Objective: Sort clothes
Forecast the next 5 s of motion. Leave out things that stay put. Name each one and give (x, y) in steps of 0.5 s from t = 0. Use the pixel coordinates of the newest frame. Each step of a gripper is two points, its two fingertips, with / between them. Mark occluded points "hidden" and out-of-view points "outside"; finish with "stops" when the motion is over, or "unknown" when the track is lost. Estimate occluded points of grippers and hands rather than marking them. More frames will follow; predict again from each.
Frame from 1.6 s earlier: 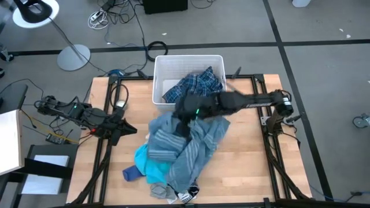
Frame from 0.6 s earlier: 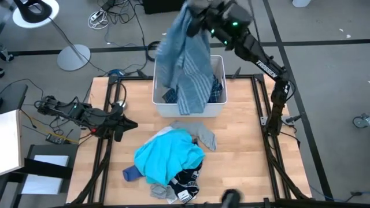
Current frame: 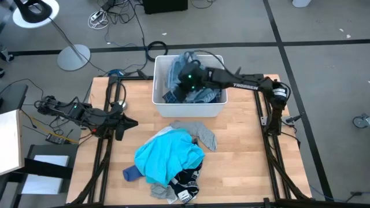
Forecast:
turquoise garment: (168, 155) (168, 155) (168, 155) (168, 155) (168, 155) (170, 155) (175, 144) (182, 84) (168, 54) (183, 33) (190, 78)
white cloth: (163, 140) (163, 140) (163, 140) (163, 140) (163, 140) (163, 140) hidden (175, 114) (162, 98) (172, 65) (173, 77)
robot's left gripper: (138, 123)/(139, 124) (138, 122)/(139, 124) (142, 124)/(142, 128) (153, 132)/(153, 137) (168, 141)/(169, 146) (177, 147)/(177, 148) (185, 122)/(185, 123) (174, 39)/(174, 39) outside outside (184, 51)/(184, 51)
robot's right gripper: (177, 87)/(179, 86) (181, 97)/(187, 94) (186, 77)/(192, 72) (221, 94)/(228, 87) (232, 134)/(238, 124) (223, 158)/(228, 150) (216, 163)/(221, 156) (212, 163)/(216, 156) (211, 161)/(215, 154) (208, 155)/(213, 149) (208, 154)/(212, 148)

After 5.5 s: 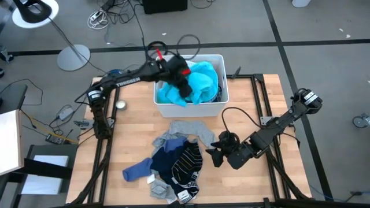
black striped sock with tag: (187, 166) (187, 166) (187, 166) (187, 166) (187, 166) (187, 166) (187, 166) (186, 166) (183, 166) (182, 144) (183, 139)
black striped sock: (191, 153) (191, 153) (191, 153) (191, 153) (191, 153) (191, 153) (191, 153) (191, 153) (188, 154) (184, 136) (185, 132)
navy underwear with lettered waistband: (176, 172) (176, 172) (176, 172) (176, 172) (176, 172) (176, 172) (176, 172) (176, 172) (175, 171) (175, 155) (176, 151)
robot's left gripper: (188, 82)/(188, 84) (180, 90)/(183, 95) (179, 91)/(182, 96) (180, 92)/(182, 97) (175, 75)/(178, 80) (167, 115)/(168, 122) (163, 131)/(165, 137) (149, 126)/(150, 132) (141, 122)/(142, 129) (143, 128)/(143, 134) (143, 128)/(144, 134)
robot's right gripper: (206, 150)/(211, 145) (205, 148)/(210, 143) (205, 147)/(210, 142) (205, 147)/(210, 143) (200, 143)/(205, 137) (195, 150)/(196, 141) (202, 159)/(202, 149) (190, 160)/(193, 152) (188, 153)/(189, 153) (188, 125)/(188, 125) (188, 129)/(189, 127)

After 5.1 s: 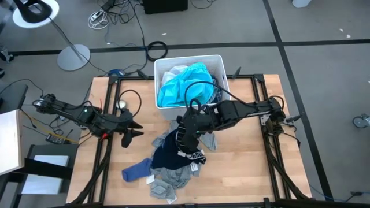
black striped sock with tag: (183, 139) (182, 139) (181, 141) (180, 144) (180, 147) (181, 147) (182, 146) (186, 141) (190, 136) (191, 116) (190, 86)
robot's right gripper: (188, 129)/(189, 127) (185, 129)/(186, 127) (183, 129)/(184, 127) (183, 129)/(184, 127) (186, 135)/(188, 133) (184, 147)/(186, 145) (191, 146)/(193, 144) (191, 145)/(192, 144) (200, 133)/(200, 133) (190, 83)/(190, 83) (192, 70)/(194, 68)

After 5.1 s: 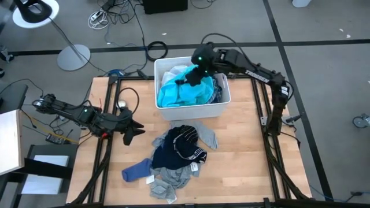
black striped sock: (187, 134) (187, 134) (187, 134) (187, 134) (187, 131) (188, 127) (189, 124) (191, 129) (194, 134) (195, 138) (195, 138)
navy underwear with lettered waistband: (177, 149) (177, 149) (177, 149) (177, 149) (174, 141) (170, 128) (168, 116) (173, 106) (177, 95) (181, 88) (182, 90)
robot's right gripper: (193, 73)/(196, 71) (201, 73)/(206, 69) (200, 111)/(204, 106) (180, 152)/(183, 147) (181, 157)/(182, 156) (170, 126)/(170, 126) (175, 86)/(175, 86) (173, 58)/(173, 58) (181, 24)/(181, 24) (176, 77)/(177, 76) (177, 98)/(184, 93)

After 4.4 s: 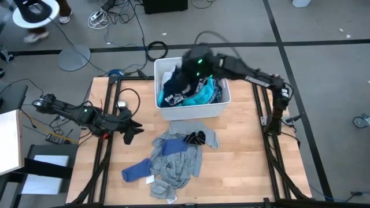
black striped sock: (195, 138) (195, 138) (195, 138) (195, 138) (195, 138) (195, 138) (200, 117) (205, 97) (202, 86) (195, 83) (190, 81)
robot's left gripper: (142, 126)/(144, 130) (142, 125)/(144, 129) (143, 125)/(145, 129) (143, 125)/(144, 130) (143, 127)/(144, 132) (143, 129)/(144, 134) (142, 130)/(144, 135) (143, 130)/(144, 135) (144, 124)/(146, 128) (151, 127)/(153, 130) (154, 145)/(156, 149)
robot's right gripper: (177, 69)/(177, 68) (178, 96)/(184, 92) (178, 89)/(186, 85) (197, 90)/(207, 84) (198, 133)/(209, 126) (191, 144)/(198, 142) (196, 145)/(196, 145) (204, 112)/(204, 112) (198, 67)/(200, 67) (204, 65)/(209, 62) (227, 94)/(232, 90)

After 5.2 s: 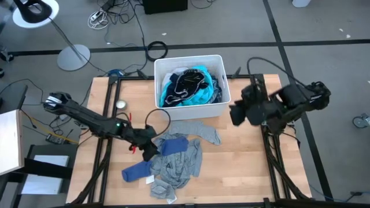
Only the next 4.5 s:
blue sock: (175, 146) (175, 146) (177, 142) (173, 107) (168, 73) (166, 77) (164, 82) stops
grey sock: (198, 130) (198, 130) (198, 130) (197, 130) (196, 129) (201, 125) (207, 121) (207, 95) (211, 86) (216, 91)
robot's left gripper: (158, 149)/(159, 153) (166, 148)/(169, 150) (177, 142)/(177, 142) (176, 105)/(176, 105) (166, 73)/(167, 73) (157, 82)/(160, 85) (148, 93)/(151, 96) (151, 122)/(154, 126) (148, 141)/(151, 144) (143, 152)/(146, 155)
robot's right gripper: (230, 106)/(235, 102) (219, 145)/(223, 141) (220, 154)/(222, 151) (214, 140)/(216, 136) (210, 140)/(211, 137) (202, 142)/(202, 142) (203, 116)/(203, 115) (207, 77)/(207, 77) (211, 65)/(212, 64) (212, 79)/(215, 75)

